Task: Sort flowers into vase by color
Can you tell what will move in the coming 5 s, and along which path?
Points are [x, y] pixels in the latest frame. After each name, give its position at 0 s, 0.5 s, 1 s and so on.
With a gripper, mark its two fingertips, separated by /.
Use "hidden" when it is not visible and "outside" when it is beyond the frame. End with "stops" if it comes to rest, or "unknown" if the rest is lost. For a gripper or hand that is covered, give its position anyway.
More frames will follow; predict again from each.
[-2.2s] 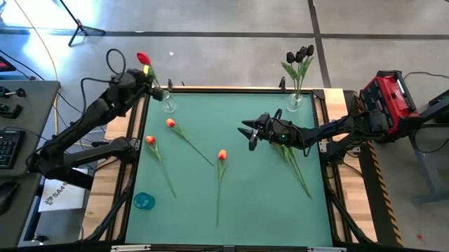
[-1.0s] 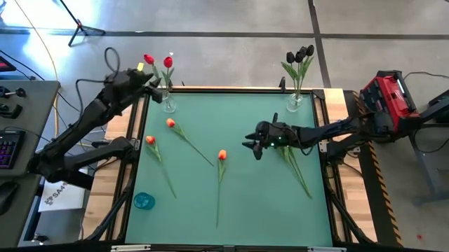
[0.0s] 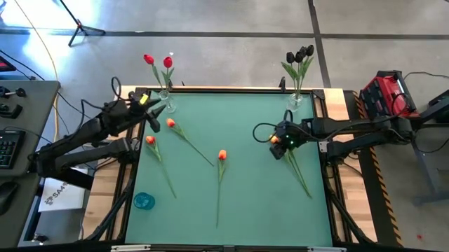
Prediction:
red tulip: [294, 158] [294, 158] [294, 158] [293, 158] [289, 156] [287, 155] [283, 149] [278, 143] [270, 143] [257, 151] [249, 155]
red tulip: [290, 159] [290, 159] [290, 159] [289, 159] [284, 160] [284, 160] [283, 160] [282, 160] [280, 161] [274, 162] [270, 162]
yellow tulip: [289, 162] [289, 162] [289, 162] [288, 163] [283, 165] [282, 165] [281, 166] [281, 166] [276, 168] [264, 172] [258, 173]
robot's left gripper: [162, 101]/[166, 106] [175, 119]/[177, 124] [184, 134]/[186, 139] [186, 133]/[189, 138] [187, 133]/[189, 138] [187, 134]/[189, 139] [187, 134]/[189, 139] [187, 134]/[190, 139] [198, 135]/[200, 141] [224, 138]/[226, 147] [238, 141]/[239, 152]
robot's right gripper: [272, 150]/[277, 146] [286, 159]/[293, 156] [290, 151]/[295, 149] [291, 154]/[293, 153] [288, 148]/[290, 147] [282, 151]/[288, 148] [283, 152]/[287, 150] [283, 150]/[283, 150] [255, 131]/[255, 131] [241, 145]/[241, 145] [240, 150]/[240, 150]

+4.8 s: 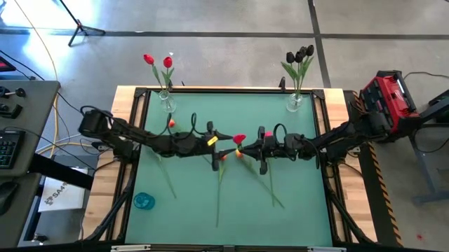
red tulip: [249, 155] [249, 155] [248, 154] [232, 133] [192, 99] [150, 80] [155, 79] [162, 77] stops
robot's left gripper: [235, 139]/[236, 149] [240, 140]/[240, 150] [241, 142]/[241, 146] [233, 130]/[233, 130] [179, 82]/[179, 83] [145, 72]/[146, 72] [151, 70]/[152, 70] [157, 71]/[162, 72] [146, 72]/[155, 75] [155, 88]/[162, 93] [166, 102]/[173, 107]
robot's right gripper: [240, 150]/[240, 150] [240, 150]/[240, 150] [240, 148]/[240, 148] [240, 147]/[241, 140] [239, 146]/[241, 137] [239, 140]/[242, 132] [239, 140]/[242, 132] [239, 141]/[242, 133] [244, 137]/[248, 131] [257, 138]/[263, 135] [268, 146]/[273, 143]

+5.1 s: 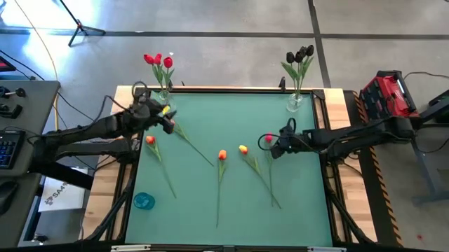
red tulip: [270, 162] [270, 162] [270, 162] [258, 145] [246, 142] [236, 145] [236, 145] [233, 138] [208, 116] [166, 88] [152, 77]
robot's left gripper: [170, 106]/[176, 111] [179, 117]/[185, 122] [190, 121]/[195, 127] [209, 132]/[212, 139] [227, 133]/[227, 142] [236, 138]/[235, 147] [238, 142]/[237, 147] [237, 141]/[237, 142] [215, 126]/[215, 126] [169, 87]/[169, 87] [155, 78]/[155, 78]
robot's right gripper: [271, 147]/[277, 145] [267, 145]/[272, 143] [265, 144]/[267, 143] [244, 130]/[244, 130] [238, 131]/[238, 131] [227, 135]/[227, 135] [227, 135]/[227, 135] [225, 134]/[225, 131] [237, 124]/[239, 120] [242, 123]/[245, 120] [242, 123]/[245, 120]

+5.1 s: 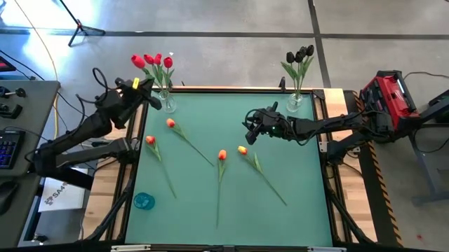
red tulip: [150, 76] [149, 74] [154, 77] [158, 80] stops
robot's left gripper: [153, 77]/[153, 77] [152, 77]/[152, 77] [156, 80]/[157, 80] [154, 81]/[161, 83] [154, 88]/[160, 91] [169, 105]/[173, 109] [179, 119]/[181, 122] [184, 123]/[186, 126] [193, 128]/[195, 132] [202, 136]/[204, 139] [206, 137]/[207, 141]
robot's right gripper: [242, 123]/[245, 119] [242, 123]/[245, 119] [243, 123]/[246, 120] [251, 129]/[254, 127] [241, 145]/[244, 141] [235, 146]/[237, 142] [245, 156]/[248, 151] [252, 156]/[255, 153] [250, 156]/[253, 152] [249, 159]/[252, 156] [249, 159]/[251, 157]

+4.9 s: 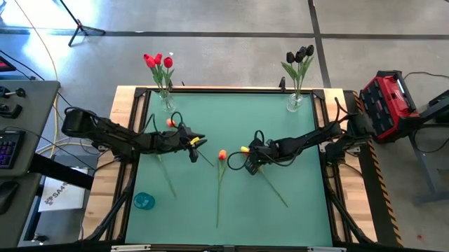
yellow tulip: [262, 172] [258, 167] [243, 154] [228, 145] [223, 146] [222, 149] [222, 152] [222, 151] [222, 142] [196, 127] [166, 121]
robot's left gripper: [205, 137]/[207, 140] [207, 138]/[208, 141] [208, 138]/[210, 143] [214, 140]/[215, 146] [218, 143]/[219, 150] [230, 148]/[231, 155] [228, 149]/[228, 155] [230, 150]/[229, 158] [228, 149]/[228, 150] [201, 134]/[201, 134] [172, 133]/[172, 133]
robot's right gripper: [250, 159]/[253, 156] [246, 160]/[246, 159] [231, 138]/[231, 138] [219, 136]/[219, 136] [218, 143]/[218, 143] [218, 144]/[218, 144] [219, 146]/[219, 146] [220, 145]/[220, 145] [219, 140]/[219, 139] [230, 127]/[234, 120] [228, 130]/[232, 124]

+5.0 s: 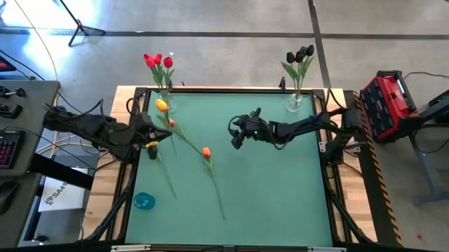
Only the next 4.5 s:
yellow tulip: [166, 121] [149, 143] [139, 174] [132, 181] [124, 187] [126, 187] [127, 187] [135, 187] [142, 185] [142, 185]
robot's left gripper: [172, 133]/[172, 133] [153, 163]/[153, 163] [145, 186]/[145, 186] [129, 194]/[129, 194] [132, 194]/[132, 194] [129, 192]/[129, 192] [133, 192]/[133, 192] [138, 189]/[136, 195] [145, 170]/[144, 176] [146, 162]/[147, 168]
robot's right gripper: [228, 130]/[232, 124] [226, 128]/[230, 123] [225, 130]/[229, 126] [225, 131]/[229, 127] [225, 130]/[229, 126] [223, 131]/[227, 126] [223, 131]/[227, 127] [219, 143]/[223, 139] [204, 155]/[207, 149] [190, 144]/[193, 138]

